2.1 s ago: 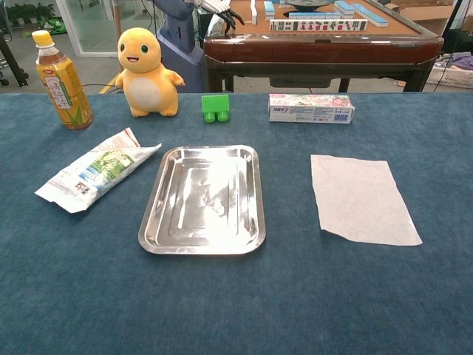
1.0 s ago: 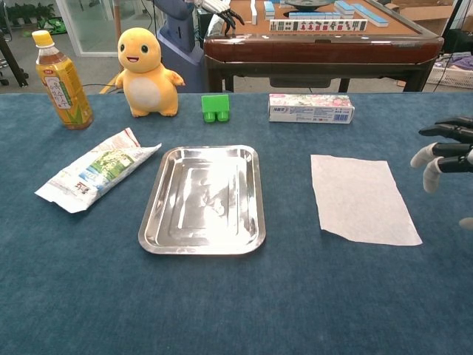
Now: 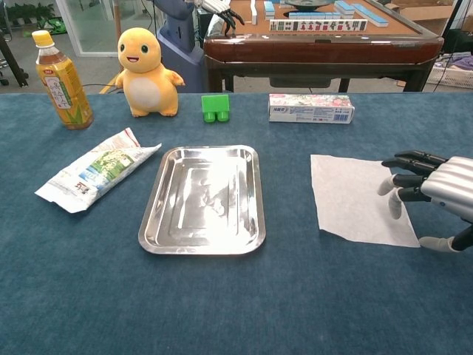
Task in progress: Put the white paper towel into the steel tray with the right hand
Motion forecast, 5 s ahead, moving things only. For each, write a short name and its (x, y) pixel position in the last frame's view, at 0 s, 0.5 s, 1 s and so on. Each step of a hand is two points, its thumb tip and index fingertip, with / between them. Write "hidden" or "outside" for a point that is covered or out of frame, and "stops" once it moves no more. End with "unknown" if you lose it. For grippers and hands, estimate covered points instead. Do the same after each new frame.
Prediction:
white paper towel: (360, 200) (360, 200) (358, 199) (349, 193) (336, 182) (331, 170) (302, 136) (237, 126) (216, 167) (218, 183) (217, 192)
right robot hand: (420, 241)/(397, 217) (423, 239)/(401, 215) (412, 234)/(389, 214) (394, 224)/(376, 208) (372, 205)/(372, 197) (368, 181)/(371, 176) (331, 118)/(335, 113) (264, 91)/(267, 86) (254, 157)/(257, 154) (253, 181)/(258, 179) (253, 193)/(257, 192)

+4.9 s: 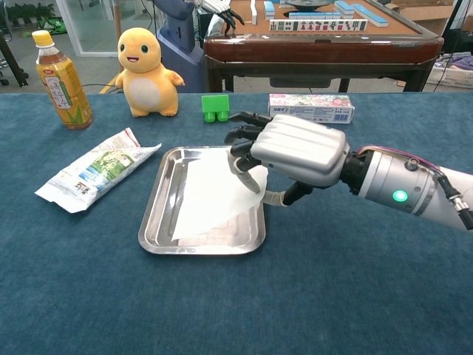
white paper towel: (218, 192) (212, 193) (207, 194) (206, 195) (205, 196) (202, 197) (205, 197) (203, 199) stops
right robot hand: (253, 193)/(258, 192) (247, 194)/(251, 193) (241, 196)/(245, 195) (243, 201)/(238, 192) (243, 209)/(221, 188) (239, 212)/(211, 185) (243, 210)/(207, 175) (243, 216)/(194, 166) (252, 216)/(193, 154) (264, 190)/(208, 120) (335, 152)/(291, 72)

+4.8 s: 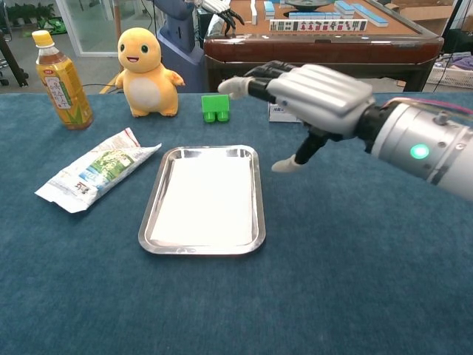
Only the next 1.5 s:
right robot hand: (272, 168)/(219, 89) (408, 133)/(373, 53) outside outside

